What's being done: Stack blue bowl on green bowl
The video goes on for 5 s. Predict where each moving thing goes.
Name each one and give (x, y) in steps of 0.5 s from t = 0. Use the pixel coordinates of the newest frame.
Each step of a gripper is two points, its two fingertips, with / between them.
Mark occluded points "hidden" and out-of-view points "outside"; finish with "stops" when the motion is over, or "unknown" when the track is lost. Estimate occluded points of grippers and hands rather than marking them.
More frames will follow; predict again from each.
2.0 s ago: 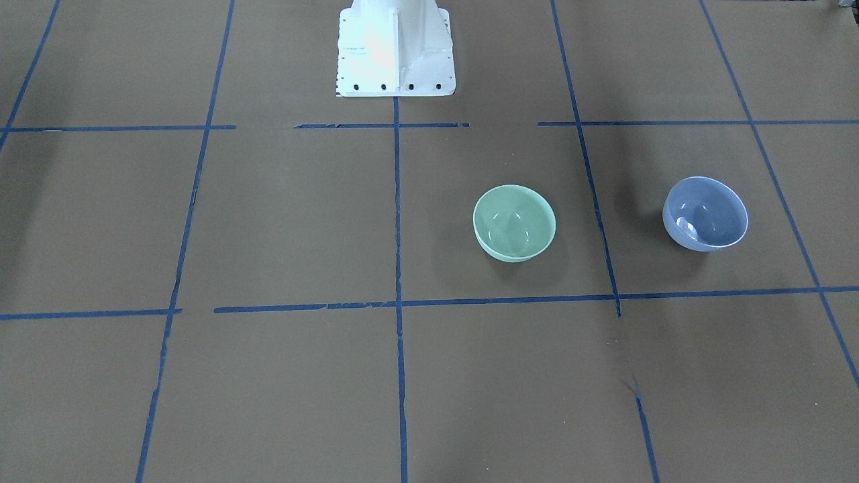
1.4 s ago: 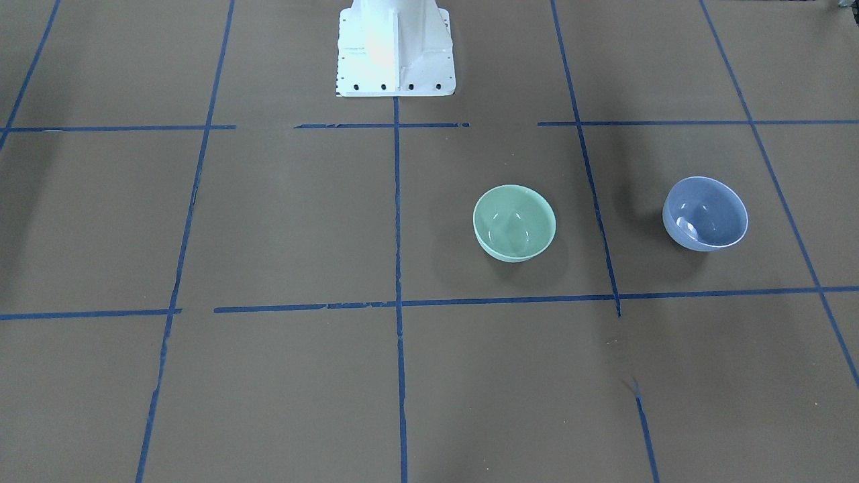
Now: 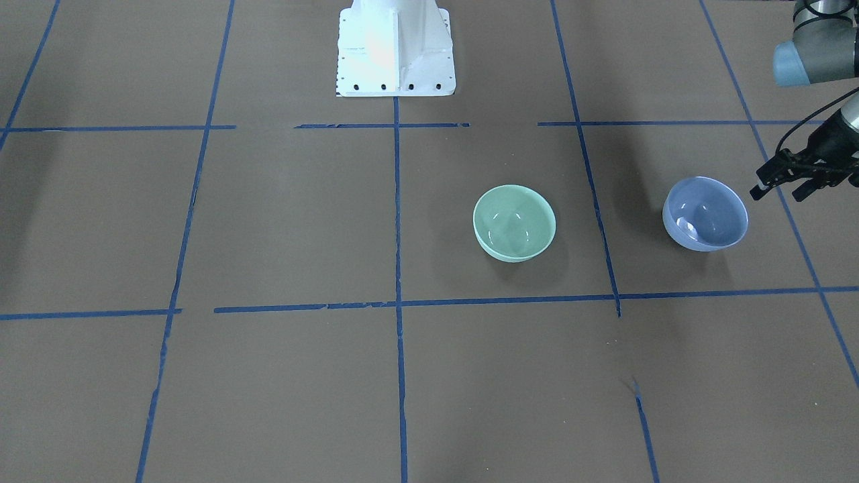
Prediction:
blue bowl: (705, 215) (705, 215) (702, 201) (699, 185) (695, 169) (720, 133) (663, 148) (592, 171) (521, 195) (520, 204) (519, 213)
robot's left gripper: (793, 199)/(753, 197) (762, 215)/(724, 214) (747, 218)/(721, 216) (732, 215)/(730, 215) (726, 178)/(724, 178) (758, 139)/(755, 139) (688, 142)/(685, 142) (598, 179)/(596, 179) (556, 196)/(554, 196) (553, 199)/(551, 200) (563, 203)/(545, 203)

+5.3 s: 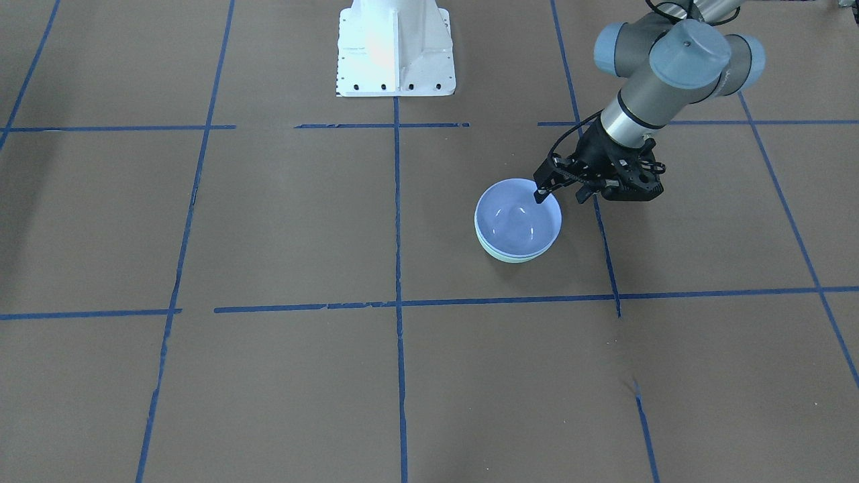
robot's left gripper: (574, 200)/(538, 200) (635, 210)/(587, 201) (802, 230)/(740, 214) outside outside outside outside outside stops

